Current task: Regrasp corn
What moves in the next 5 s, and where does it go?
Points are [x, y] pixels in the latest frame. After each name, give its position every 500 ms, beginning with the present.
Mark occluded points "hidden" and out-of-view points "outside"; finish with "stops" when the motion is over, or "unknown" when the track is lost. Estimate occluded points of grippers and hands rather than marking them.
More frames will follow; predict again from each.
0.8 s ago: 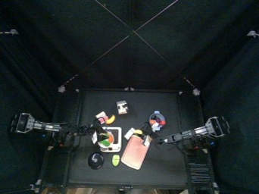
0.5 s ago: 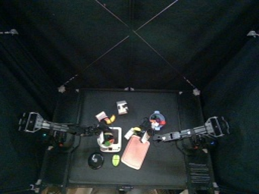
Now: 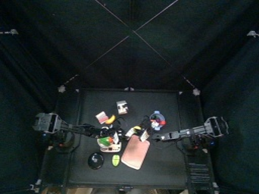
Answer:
yellow toy corn: [137, 129] [137, 129] [137, 128] [137, 128] [136, 127] [136, 125] [139, 121] stops
robot's left gripper: [126, 136] [130, 131] [132, 131] [132, 131] [133, 130] [131, 130] [130, 131] [128, 136] [121, 139] [119, 139] [119, 139]
robot's right gripper: [138, 128] [138, 128] [138, 128] [138, 128] [137, 128] [137, 128] [137, 128] [140, 124] [142, 118] [146, 116] [146, 119]

